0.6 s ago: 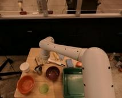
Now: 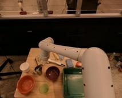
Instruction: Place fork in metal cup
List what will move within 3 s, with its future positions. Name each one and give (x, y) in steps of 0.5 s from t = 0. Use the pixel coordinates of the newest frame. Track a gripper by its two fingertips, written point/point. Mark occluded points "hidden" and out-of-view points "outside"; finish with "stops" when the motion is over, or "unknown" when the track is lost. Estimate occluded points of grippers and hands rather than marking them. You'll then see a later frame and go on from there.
robot's right gripper: (43, 64)/(42, 64) (42, 64)/(42, 64) (42, 64)/(41, 64) (41, 65)/(40, 65) (42, 66)/(39, 64) (45, 68)/(36, 62) (46, 68)/(35, 61)

